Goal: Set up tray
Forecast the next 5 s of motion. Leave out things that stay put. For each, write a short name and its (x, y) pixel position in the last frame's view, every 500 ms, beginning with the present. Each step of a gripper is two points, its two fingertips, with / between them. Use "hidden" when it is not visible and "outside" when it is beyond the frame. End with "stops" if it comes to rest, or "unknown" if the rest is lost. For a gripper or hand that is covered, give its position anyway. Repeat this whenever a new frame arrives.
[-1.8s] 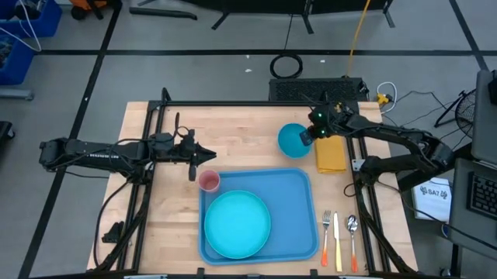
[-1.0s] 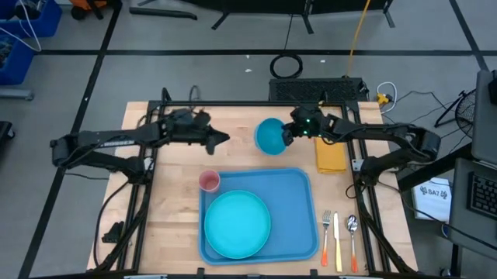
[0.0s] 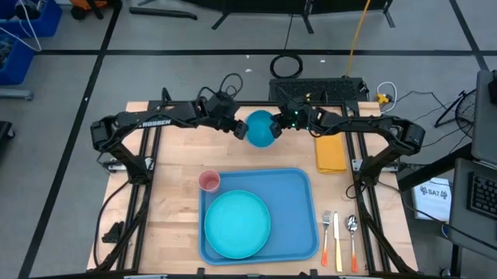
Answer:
small blue bowl: (260, 129) (259, 127) (247, 134) (232, 142) (221, 179) (223, 216) (229, 228) (232, 229) (232, 229) (233, 232) (234, 234)
pink cup: (209, 181) (209, 181) (209, 181) (209, 181) hidden (209, 181) (209, 181) hidden (215, 182) (218, 185) (219, 187)
robot's left gripper: (244, 125)/(249, 128) (245, 123)/(249, 126) (242, 126)/(242, 127) (229, 131)/(229, 131) (222, 152)/(223, 153) (229, 206)/(229, 206) (231, 211)/(231, 212) (232, 212)/(232, 213) (233, 210)/(233, 213) (233, 213)/(233, 214) (235, 215)/(235, 220)
robot's right gripper: (270, 116)/(270, 116) (269, 115)/(269, 115) (262, 115)/(262, 114) (259, 119)/(263, 114) (264, 122)/(267, 117) (280, 120)/(283, 117) (280, 124)/(282, 121) stops

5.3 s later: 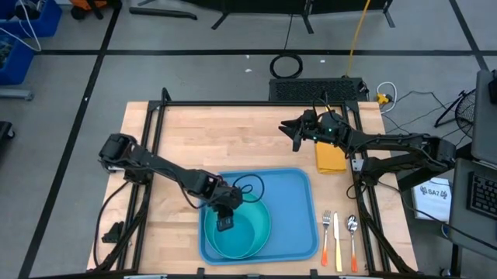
robot's left gripper: (233, 211)/(234, 216) (230, 198)/(230, 204) (210, 185)/(212, 190) (206, 193)/(206, 199) (203, 191)/(204, 197) (199, 192)/(200, 198) (200, 187)/(201, 191) (198, 189)/(198, 189) (196, 177)/(196, 177) (189, 177)/(189, 177) (190, 179)/(190, 179)

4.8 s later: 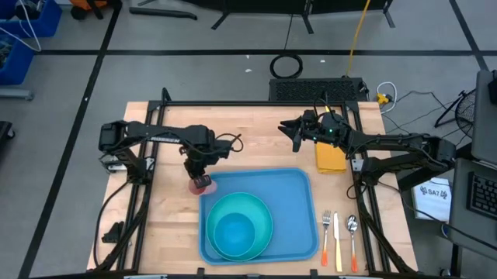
robot's left gripper: (191, 178)/(191, 178) (191, 178)/(192, 180) (200, 175)/(201, 177) (212, 163)/(213, 166) (225, 157)/(225, 160) (213, 163)/(213, 166) (206, 168)/(205, 171) (200, 165)/(200, 167) stops
robot's right gripper: (279, 125)/(281, 121) (279, 124)/(281, 121) (279, 124)/(281, 121) (279, 125)/(281, 121) (294, 129)/(296, 125) (311, 132)/(314, 130) (336, 152)/(341, 150) (331, 149)/(335, 148) (333, 154)/(336, 153) (328, 149)/(328, 149) (327, 151)/(327, 151)

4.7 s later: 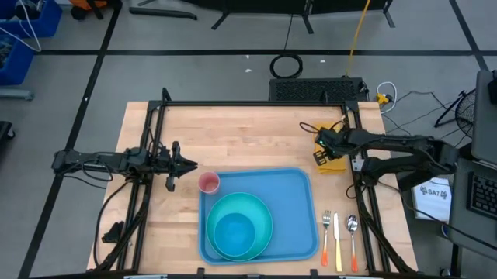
yellow napkin: (330, 148) (323, 149) (316, 149) (312, 150) stops
robot's right gripper: (330, 151)/(330, 151) (323, 151)/(323, 151) (308, 154)/(308, 154) (308, 154)/(308, 154) (310, 150)/(310, 150) (325, 157)/(325, 157) (328, 163)/(328, 163) (329, 167)/(329, 167) (327, 169)/(330, 168) (323, 168)/(329, 167) (318, 171)/(324, 169)

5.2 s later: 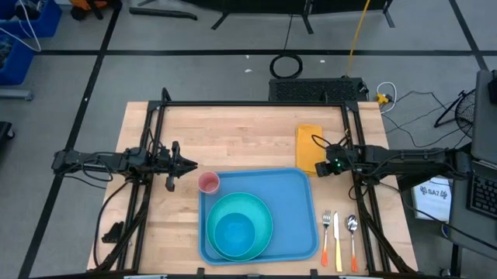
yellow napkin: (311, 150) (305, 152) (299, 154) (294, 157) (290, 174) (287, 191) (285, 214) (290, 218) stops
robot's right gripper: (317, 170)/(322, 169) (320, 164)/(320, 163) (304, 160)/(304, 160) (297, 159)/(297, 159) (293, 177)/(293, 177) (292, 203)/(292, 203) (291, 214)/(291, 214) (299, 224)/(299, 224) (301, 232)/(302, 231) (300, 236)/(302, 235) (309, 237)/(311, 236)

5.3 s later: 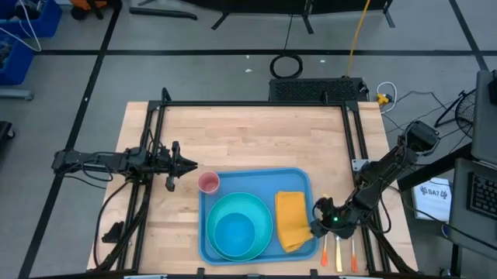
robot's right gripper: (311, 234)/(313, 233) (307, 232)/(310, 231) (292, 213)/(292, 213) (289, 204)/(289, 204) (287, 211)/(287, 211) (293, 205)/(293, 205) (291, 194)/(291, 194) (289, 189)/(289, 189) (309, 214)/(309, 214) (329, 242)/(329, 242) (327, 235)/(329, 235)

